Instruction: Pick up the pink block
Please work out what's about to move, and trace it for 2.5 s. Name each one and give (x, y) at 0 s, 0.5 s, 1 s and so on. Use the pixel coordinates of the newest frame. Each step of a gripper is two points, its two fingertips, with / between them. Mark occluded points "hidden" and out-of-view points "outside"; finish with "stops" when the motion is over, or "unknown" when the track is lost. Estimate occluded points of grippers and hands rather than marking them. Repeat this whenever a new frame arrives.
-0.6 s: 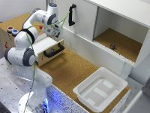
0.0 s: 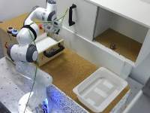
gripper: (56, 33)/(48, 30) (56, 33)/(48, 30) (54, 32)/(45, 30) (49, 26)/(41, 25) (45, 19)/(37, 20) (45, 20)/(38, 21)

